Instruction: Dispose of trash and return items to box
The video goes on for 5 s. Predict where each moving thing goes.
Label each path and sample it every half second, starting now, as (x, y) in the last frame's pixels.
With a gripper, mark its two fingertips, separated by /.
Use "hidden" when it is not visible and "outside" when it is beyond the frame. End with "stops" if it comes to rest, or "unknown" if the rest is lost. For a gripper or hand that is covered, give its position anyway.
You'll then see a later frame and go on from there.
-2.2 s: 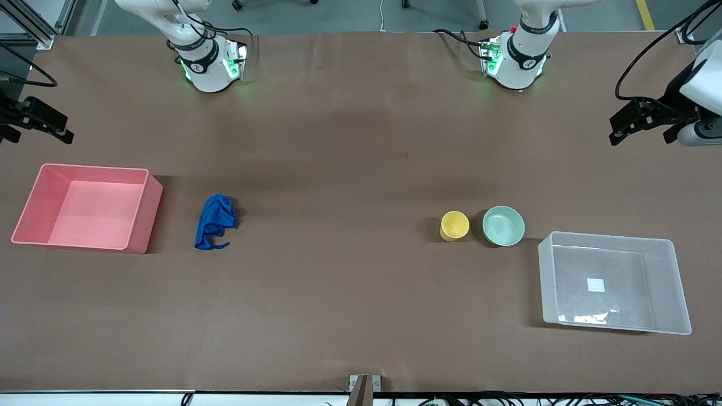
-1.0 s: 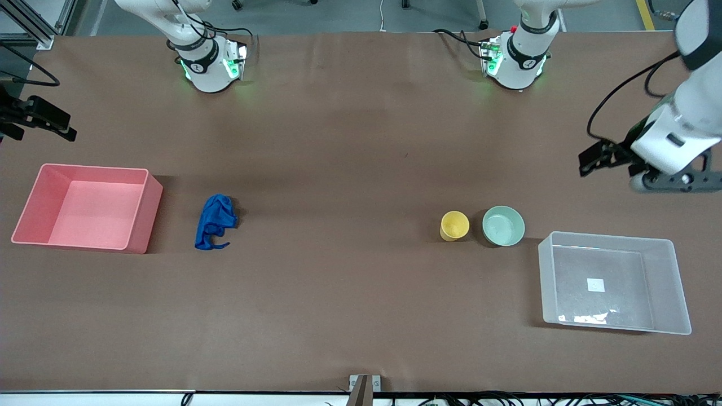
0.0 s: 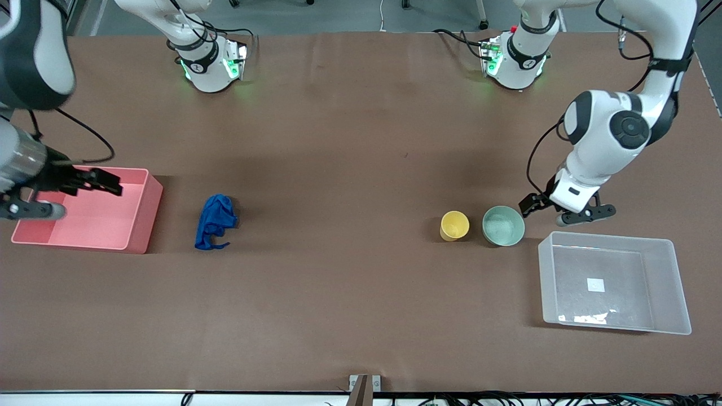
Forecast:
blue cloth: (215, 221) (215, 221) (215, 221) (216, 221) (219, 220) (221, 220) (209, 219) (165, 217) (111, 214) (91, 212) (101, 216)
green bowl: (503, 226) (503, 226) (502, 227) (512, 234) (552, 250) (590, 266) (597, 270) (581, 267) stops
robot's left gripper: (525, 215)/(555, 209) (511, 224)/(533, 216) (507, 224)/(519, 219) (517, 231)/(518, 231) (554, 243)/(555, 242) (610, 265)/(611, 265) (612, 273)/(613, 273) (596, 270)/(600, 270) (602, 276)/(631, 277) (558, 254)/(592, 250) (490, 238)/(521, 229)
robot's right gripper: (77, 191)/(118, 191) (124, 220)/(159, 219) (163, 233)/(194, 230) (192, 226)/(221, 225) (207, 217)/(232, 217) (218, 218)/(225, 218) (209, 218)/(214, 218) (163, 218)/(169, 218) (111, 214)/(117, 215) (87, 211)/(93, 211) (91, 210)/(98, 211)

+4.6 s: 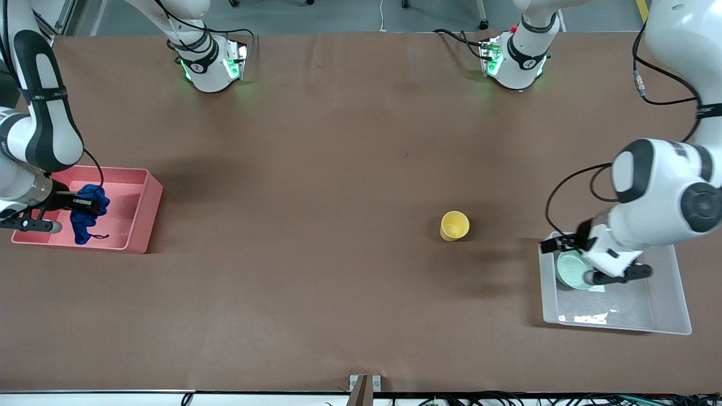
blue cloth: (88, 212) (105, 218) (112, 220) stops
yellow cup: (455, 226) (455, 226) (463, 229) (477, 235) (491, 241) (562, 250) (593, 259) (589, 263) stops
robot's left gripper: (542, 249)/(575, 244) (478, 235)/(508, 225) (456, 228)/(479, 220) (458, 226)/(463, 224) (495, 237)/(496, 237) (579, 251)/(580, 250) (611, 260)/(612, 261) (601, 267)/(603, 267) (590, 268)/(608, 269) (610, 262)/(646, 260) (616, 226)/(661, 223)
robot's right gripper: (88, 211)/(93, 211) (88, 211)/(100, 212) (43, 209)/(78, 211) (9, 205)/(53, 208) (5, 175)/(55, 177) (20, 149)/(70, 149) (27, 143)/(76, 142) stops

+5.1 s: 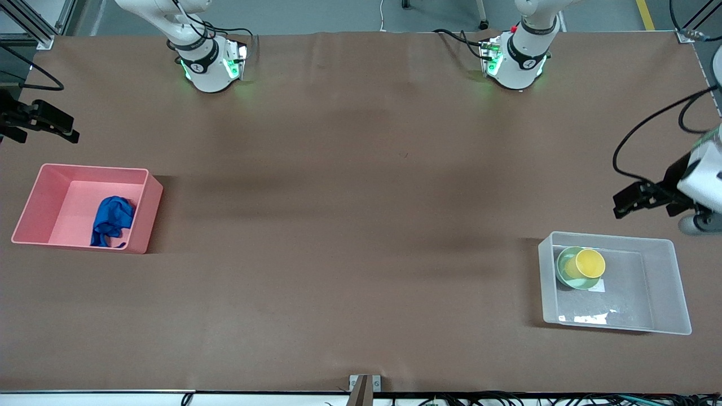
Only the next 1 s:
robot's left gripper: (618, 215)/(666, 213) (607, 173)/(659, 173) (599, 141)/(647, 141)

